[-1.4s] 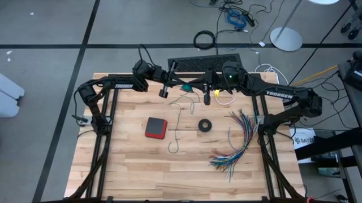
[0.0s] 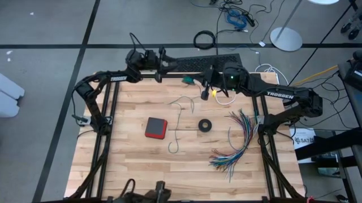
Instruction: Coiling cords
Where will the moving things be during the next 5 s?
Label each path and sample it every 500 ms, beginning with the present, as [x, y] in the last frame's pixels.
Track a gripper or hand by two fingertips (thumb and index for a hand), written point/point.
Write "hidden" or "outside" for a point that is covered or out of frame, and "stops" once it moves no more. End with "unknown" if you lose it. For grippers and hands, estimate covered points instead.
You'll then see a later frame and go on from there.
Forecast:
green wire spool: [188, 80] [188, 76] [188, 76] [188, 76] [190, 80] [196, 83] [200, 82] [197, 78] [188, 69] [185, 62] [184, 56]
robot's left gripper: [178, 60]/[177, 67] [192, 88]/[189, 94] [198, 95]/[195, 100] [197, 96]/[196, 99] [193, 87]/[193, 87] [184, 74]/[184, 74] [182, 72]/[182, 72] [185, 75]/[185, 75] [190, 81]/[190, 81] [192, 73]/[192, 73] [191, 67]/[191, 68]
robot's right gripper: [191, 77]/[191, 77] [191, 72]/[191, 72] [191, 72]/[191, 72] [191, 72]/[191, 72] [192, 75]/[192, 75] [196, 80]/[196, 80] [202, 78]/[202, 78] [199, 76]/[199, 76] [192, 66]/[192, 66] [188, 60]/[188, 60] [188, 53]/[188, 53]

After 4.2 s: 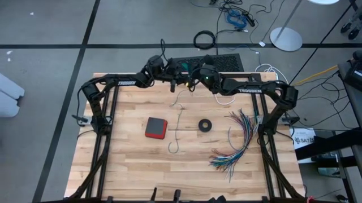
green wire spool: [186, 67] [185, 59] [184, 57] [182, 61] [187, 68] [193, 74] [188, 68] [183, 60] [181, 55] stops
passer-by's hand: outside outside [21, 118]/[26, 128] [40, 55]/[42, 63] [57, 17]/[58, 24] outside outside outside outside outside outside
robot's left gripper: [191, 80]/[191, 80] [192, 69]/[192, 70] [190, 66]/[190, 67] [189, 69]/[189, 71] [186, 68]/[186, 68] [185, 69]/[185, 69] [186, 72]/[186, 72] [188, 71]/[188, 71] [189, 63]/[190, 66] [189, 69]/[189, 73] [181, 69]/[182, 73]
robot's right gripper: [190, 64]/[190, 64] [187, 58]/[187, 58] [188, 52]/[188, 52] [185, 56]/[185, 56] [191, 65]/[191, 65] [198, 73]/[198, 73] [197, 66]/[197, 66] [188, 60]/[188, 60] [186, 56]/[186, 56] stops

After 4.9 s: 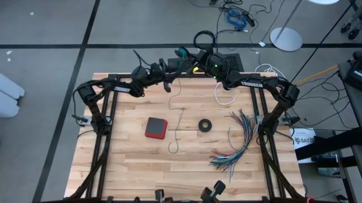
green wire spool: [182, 53] [181, 53] [181, 54] [180, 55] [180, 56] [185, 62] [192, 70] [195, 68] [198, 65] [195, 60] [192, 55]
thin green wire: [176, 108] [182, 108] [186, 108] [186, 108] [186, 108] [186, 108] [186, 109] [185, 108] [184, 108] [178, 105] [179, 105]
robot's left gripper: [181, 68]/[182, 72] [182, 69]/[182, 72] [188, 70]/[188, 70] [188, 66]/[188, 66] [185, 63]/[185, 63] [185, 65]/[185, 65] [186, 65]/[186, 66] [190, 65]/[191, 66] [194, 64]/[194, 64] [195, 62]/[195, 63] [190, 60]/[191, 63]
robot's right gripper: [187, 54]/[187, 54] [186, 54]/[186, 54] [186, 54]/[186, 54] [185, 55]/[185, 55] [184, 57]/[184, 57] [189, 63]/[189, 63] [197, 70]/[197, 70] [206, 69]/[206, 69] [202, 63]/[202, 63] [198, 57]/[198, 57] [194, 55]/[194, 55]

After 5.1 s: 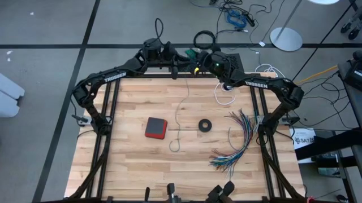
green wire spool: [192, 54] [189, 50] [191, 48] [190, 50] [189, 52] [189, 53] [189, 57] [191, 69] [194, 79] [195, 82] [196, 83]
robot's left gripper: [190, 60]/[191, 63] [191, 65]/[192, 69] [192, 64]/[192, 68] [192, 71]/[191, 73] [189, 70]/[189, 70] [193, 67]/[193, 67] [186, 63]/[186, 64] [182, 71]/[182, 72] [184, 76]/[184, 78] [189, 80]/[188, 82] [186, 77]/[186, 83]
robot's right gripper: [194, 53]/[194, 53] [190, 48]/[190, 48] [191, 47]/[191, 47] [189, 50]/[189, 50] [189, 51]/[189, 51] [189, 51]/[189, 51] [188, 54]/[188, 54] [190, 69]/[190, 69] [196, 80]/[196, 80] [198, 82]/[198, 82] [199, 83]/[199, 83]

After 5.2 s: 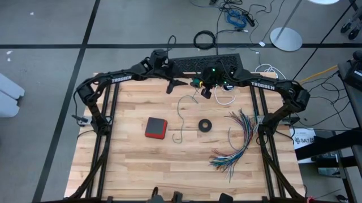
green wire spool: [196, 83] [196, 82] [196, 84] [196, 83] [194, 81] [191, 81] [190, 81] [189, 79] [188, 75] [187, 69] [187, 64]
robot's left gripper: [188, 78]/[187, 84] [193, 81]/[192, 87] [193, 86]/[193, 86] [192, 85]/[192, 85] [192, 85]/[192, 85] [193, 85]/[193, 85] [192, 88]/[192, 88] [192, 89]/[192, 89] [190, 80]/[190, 81] [190, 82]/[187, 86] [190, 83]/[187, 86]
robot's right gripper: [199, 83]/[199, 83] [199, 83]/[199, 83] [199, 84]/[199, 84] [199, 83]/[199, 82] [198, 82]/[199, 80] [195, 80]/[195, 78] [193, 80]/[193, 79] [192, 79]/[192, 78] [192, 72]/[192, 72] [192, 65]/[192, 65] [193, 61]/[193, 61]

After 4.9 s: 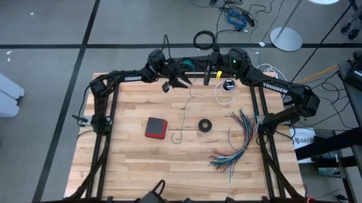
green wire spool: [187, 64] [187, 63] [187, 63] [187, 64] [189, 66] [192, 69] [195, 72] [195, 69] [194, 64] [191, 60] [189, 58]
thin green wire: [185, 105] [185, 105] [185, 105] [186, 105] [185, 102] [184, 99] [183, 96] [184, 95] [183, 95] stops
robot's left gripper: [191, 84]/[188, 88] [194, 87]/[191, 91] [196, 86]/[194, 88] [195, 84]/[194, 85] [191, 70]/[191, 70] [190, 70]/[190, 70] [190, 72]/[190, 72] [192, 71]/[192, 72] [196, 72]/[196, 74] [199, 72]/[199, 75] [191, 68]/[190, 70]
robot's right gripper: [193, 61]/[193, 61] [193, 61]/[193, 61] [193, 60]/[193, 60] [193, 61]/[193, 61] [193, 63]/[193, 63] [201, 67]/[201, 67] [200, 71]/[200, 71] [198, 68]/[198, 68] [195, 60]/[195, 60] [195, 53]/[195, 53] [195, 57]/[195, 57]

